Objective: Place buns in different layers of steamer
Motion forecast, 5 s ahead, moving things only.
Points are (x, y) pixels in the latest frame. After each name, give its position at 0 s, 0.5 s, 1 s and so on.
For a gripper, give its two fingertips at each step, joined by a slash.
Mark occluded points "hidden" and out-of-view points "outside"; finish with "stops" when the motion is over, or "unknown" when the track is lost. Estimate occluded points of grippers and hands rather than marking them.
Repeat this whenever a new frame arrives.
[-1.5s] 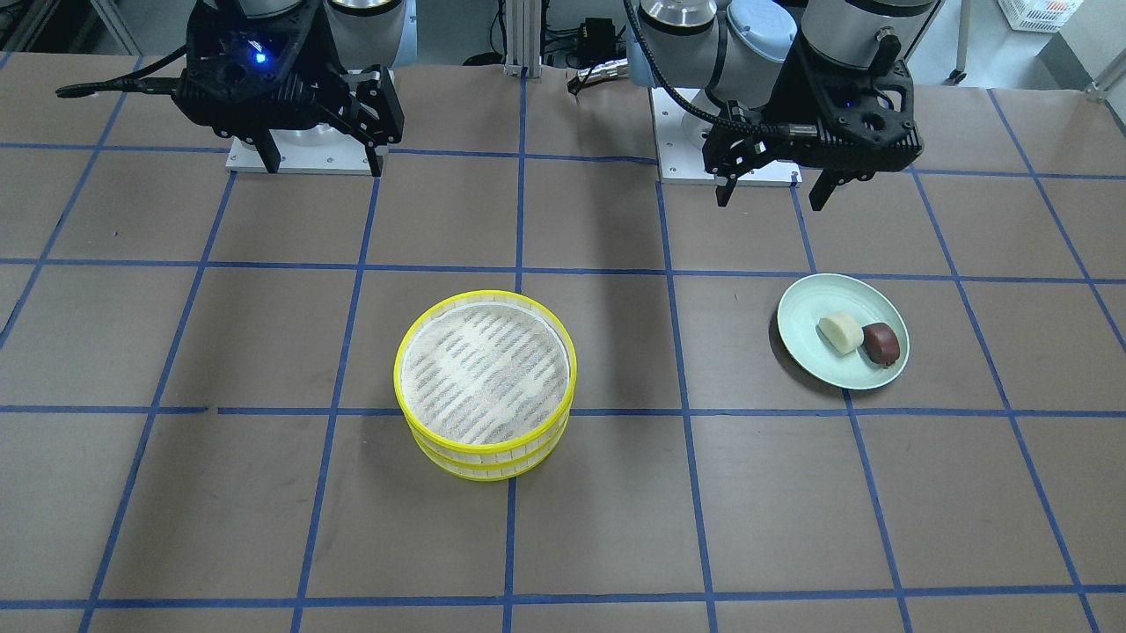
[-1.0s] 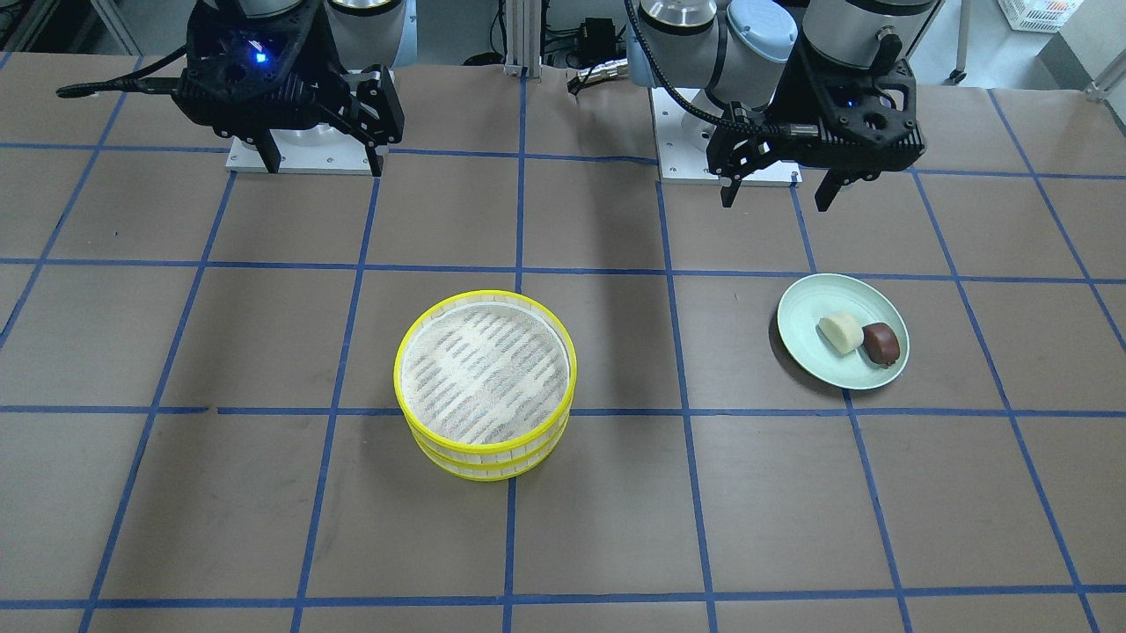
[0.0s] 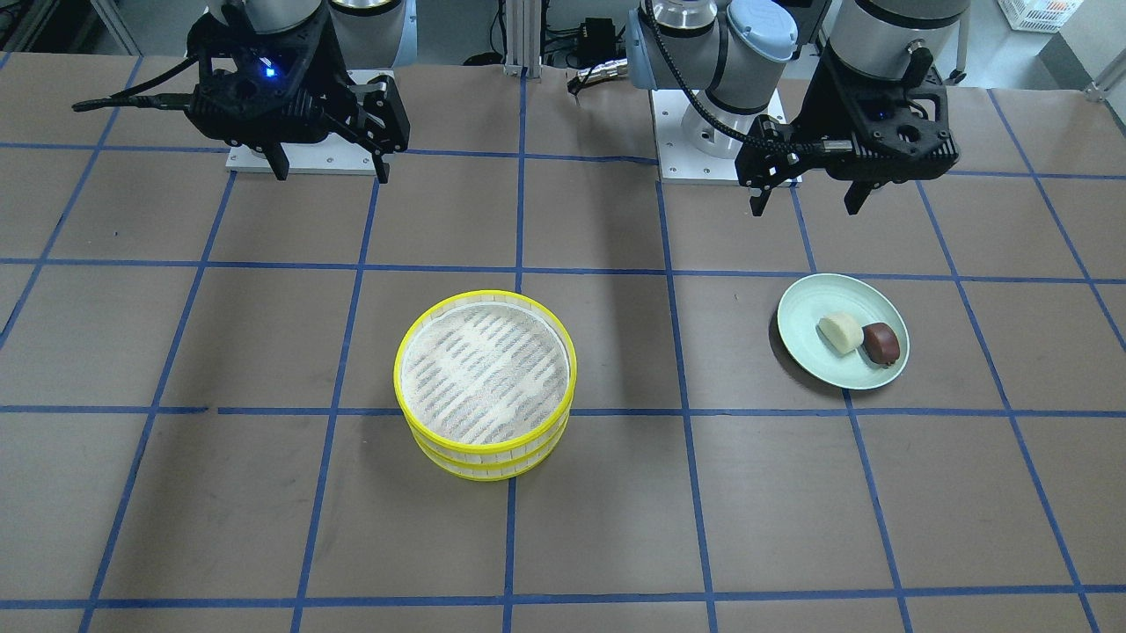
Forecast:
yellow-rimmed steamer layer: (486, 376) (486, 376) (486, 376) (478, 373) (447, 361) (415, 349) (369, 334) (263, 305) (252, 287) stops
white bun: (841, 331) (841, 331) (841, 331) (841, 331) (841, 331) (841, 331) (841, 331) (841, 330) (838, 329) (827, 329) (815, 330)
robot's left gripper: (843, 210)/(757, 212) (856, 215)/(770, 220) (887, 251)/(814, 262) (881, 286)/(816, 301) (872, 310)/(813, 327) (882, 313)/(826, 332) (874, 329)/(819, 347) (865, 331)/(817, 347) (861, 328)/(813, 343) (845, 327)/(825, 333) (825, 328)/(821, 329)
robot's right gripper: (383, 183)/(291, 179) (410, 267)/(330, 265) (429, 343)/(358, 342) (427, 365)/(379, 364) (406, 367)/(400, 367) (384, 355)/(377, 355) (279, 322)/(272, 321) (165, 288)/(157, 288) (155, 274)/(148, 273) stops

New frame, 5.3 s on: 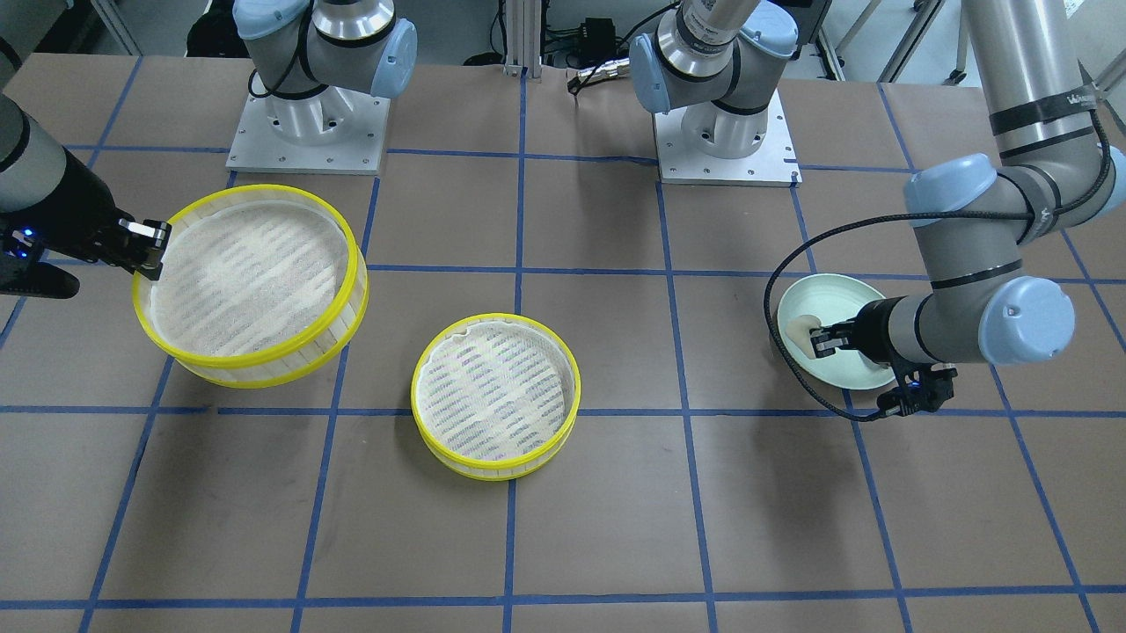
yellow-rimmed steamer layer: (252, 285) (252, 285) (253, 285) (253, 285) (255, 286) (257, 288) (277, 299) (379, 347) (468, 386) (485, 383) (488, 379)
white bun: (809, 331) (705, 337) (602, 343) (545, 350) (527, 370) (520, 396) (514, 418) hidden hidden hidden hidden
robot's left gripper: (816, 334)/(812, 336) (739, 345)/(737, 345) (622, 349)/(620, 349) (551, 351)/(548, 352) (529, 376)/(526, 377) (535, 374)/(512, 382) (598, 367)/(540, 389) (723, 372)/(660, 389) (855, 345)/(791, 359) (902, 324)/(844, 337) (902, 319)/(848, 332)
robot's right gripper: (156, 271)/(149, 271) (157, 271)/(150, 270) (158, 271)/(151, 270) (158, 271)/(151, 270) (158, 272)/(151, 271) (162, 273)/(154, 273) (166, 276)/(158, 276) (249, 312)/(242, 311) (380, 363)/(373, 362) (399, 364)/(392, 363) (399, 364)/(392, 363)

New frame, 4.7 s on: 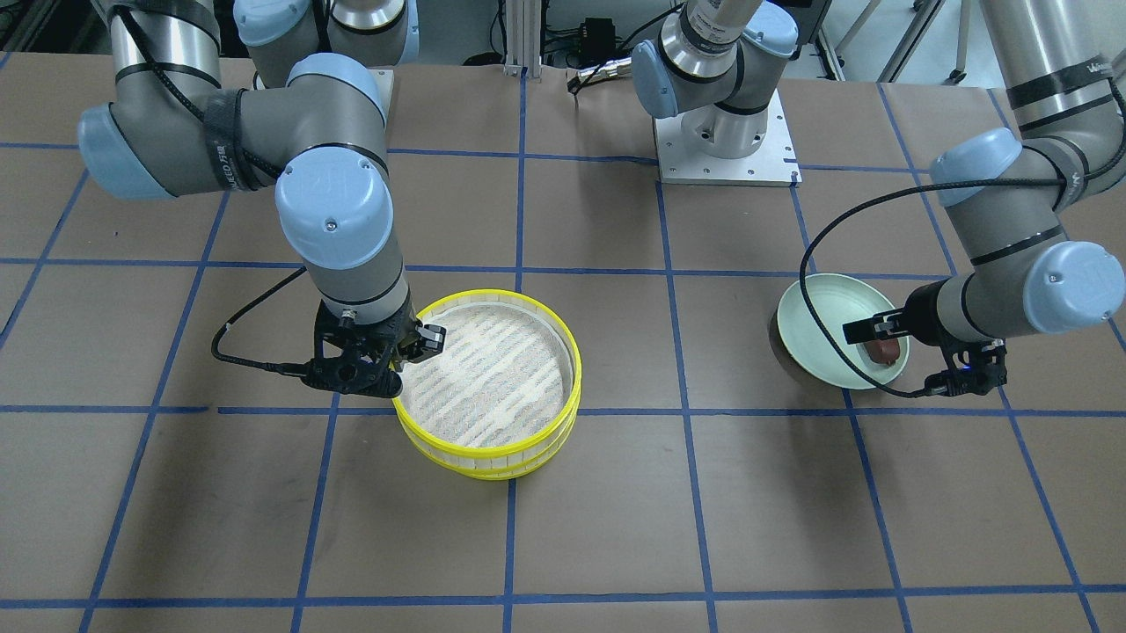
brown bun: (881, 343) (881, 343) (881, 343) (881, 343) (872, 344) (867, 355) (855, 366) (806, 367) (735, 364) (670, 360) (611, 353)
robot's left gripper: (903, 321)/(847, 334) (901, 323)/(850, 335) (896, 328)/(845, 339) (899, 329)/(850, 340) (882, 342)/(860, 347) (873, 353)/(864, 355) (857, 365)/(848, 366) (835, 358)/(828, 358) (760, 363)/(753, 364) (637, 343)/(629, 343) (520, 329)/(513, 329)
robot's right gripper: (398, 363)/(392, 362) (400, 364)/(394, 363) (403, 363)/(397, 362) (405, 364)/(398, 363) (409, 365)/(403, 364) (409, 364)/(403, 364) (410, 360)/(404, 359) (424, 360)/(388, 357) (415, 301)/(333, 293) (367, 207)/(275, 200) (354, 177)/(273, 175)

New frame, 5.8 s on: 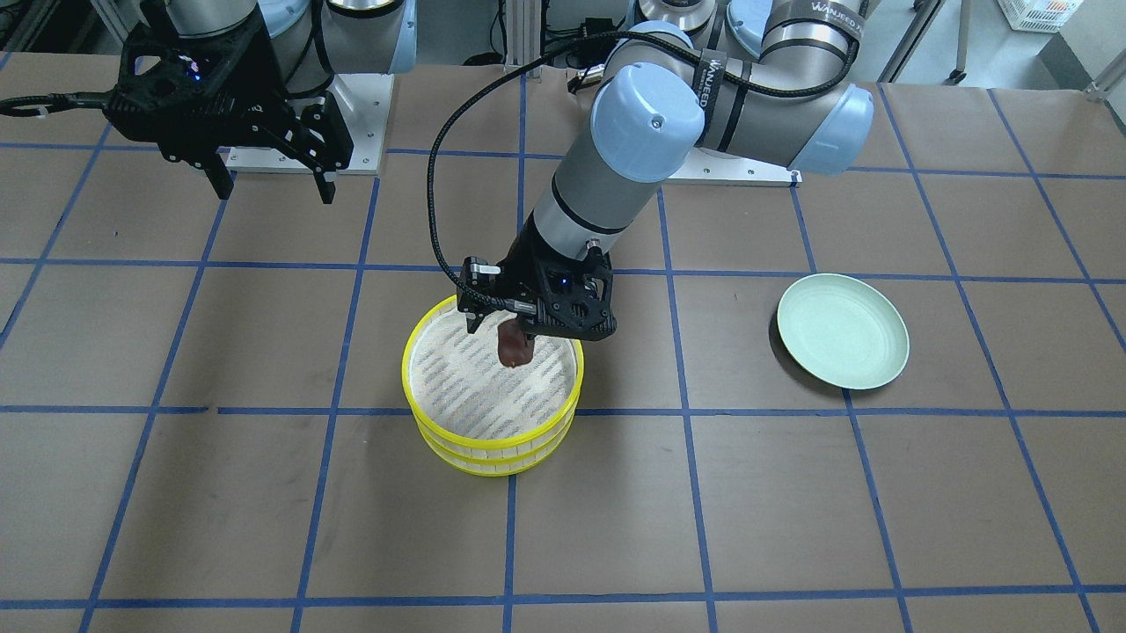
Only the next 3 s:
brown bun: (514, 343) (496, 348) (479, 352) (462, 357) stops
robot's left gripper: (523, 334)/(474, 329) (555, 332)/(480, 325) (666, 335)/(587, 329) (784, 282)/(697, 282) (815, 262)/(730, 263) (817, 246)/(734, 246) (813, 242)/(731, 242)

